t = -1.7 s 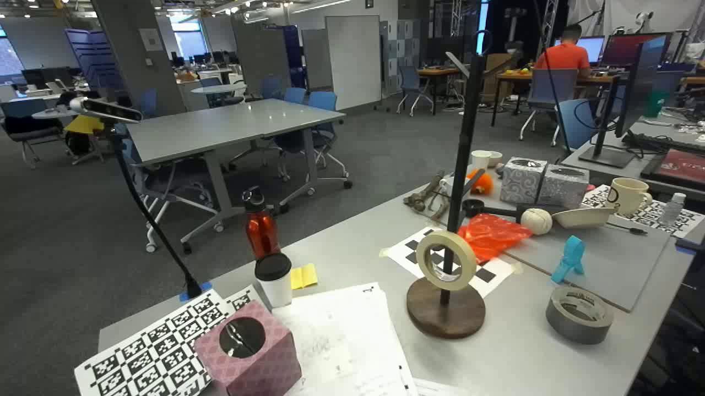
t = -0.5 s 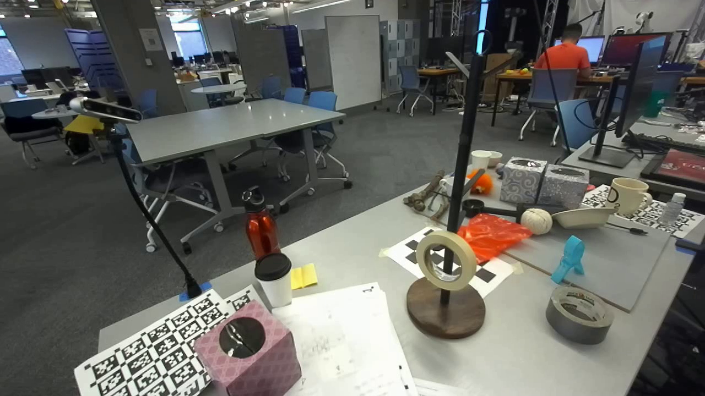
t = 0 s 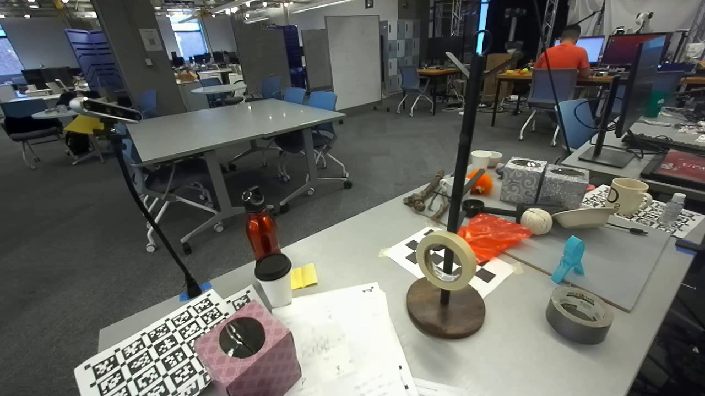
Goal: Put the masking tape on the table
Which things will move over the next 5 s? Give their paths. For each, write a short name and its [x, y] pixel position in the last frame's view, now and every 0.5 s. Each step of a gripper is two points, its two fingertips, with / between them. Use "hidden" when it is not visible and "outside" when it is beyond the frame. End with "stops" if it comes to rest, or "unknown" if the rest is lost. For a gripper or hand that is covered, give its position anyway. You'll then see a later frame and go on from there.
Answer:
gripper: outside outside outside [689, 190]/[666, 227] [675, 194]/[652, 232] [602, 226]/[582, 262] [590, 232]/[570, 267] [577, 244]/[557, 279] [553, 254]/[534, 290] [543, 246]/[522, 278] [543, 249]/[523, 281]

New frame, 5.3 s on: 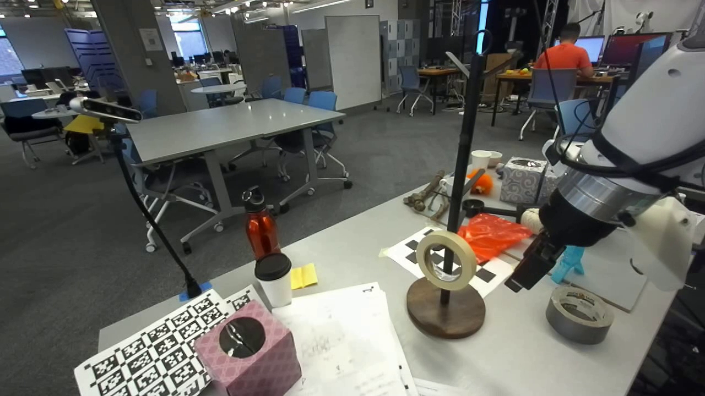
beige masking tape roll: [446, 261] [446, 261] [446, 261] [446, 260] [446, 258] [446, 257] [440, 248] [427, 245] [426, 249] [427, 253] [430, 267]
gripper: [532, 255]/[512, 286] [512, 259]/[490, 286] [493, 256]/[470, 280] [482, 257]/[459, 279] [472, 267]/[462, 277] [470, 269]/[463, 276] [465, 260]/[457, 267] [450, 258]/[442, 265] [445, 263]/[437, 269] [453, 267]/[446, 274] [457, 281]/[450, 289]

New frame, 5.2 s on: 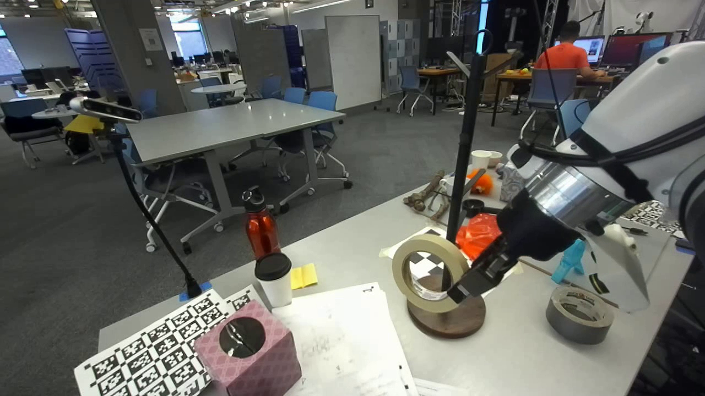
beige masking tape roll: [431, 273] [456, 293] [482, 314] [508, 336] [503, 343] [498, 357] [498, 360] [499, 362] [499, 364] [500, 361] [496, 358]
gripper: [460, 288]/[453, 297] [481, 303]/[477, 312] [518, 323]/[515, 334] [543, 342]/[541, 354] [537, 347]/[534, 359] [531, 362]/[527, 373] [540, 365]/[535, 377] [557, 356]/[542, 387] [556, 344]/[536, 378] [545, 320]/[520, 349] [539, 309]/[510, 336]

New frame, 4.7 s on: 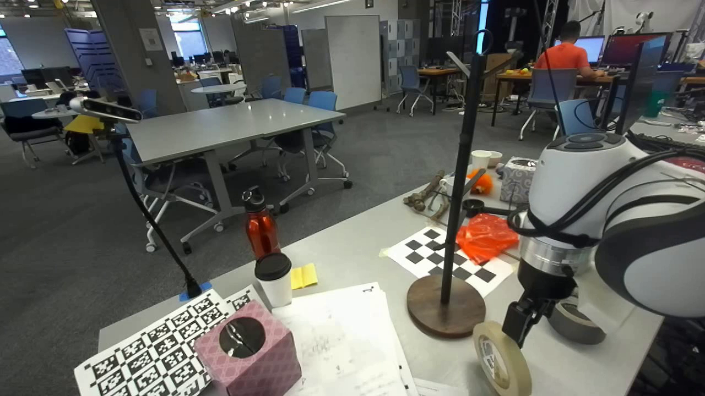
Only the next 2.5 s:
beige masking tape roll: [501, 360] [494, 357] [483, 371] [470, 392] stops
gripper: [543, 315]/[517, 343] [535, 306]/[505, 331] [519, 314]/[485, 335] [520, 306]/[484, 324] [519, 283]/[485, 301] [526, 253]/[496, 273]

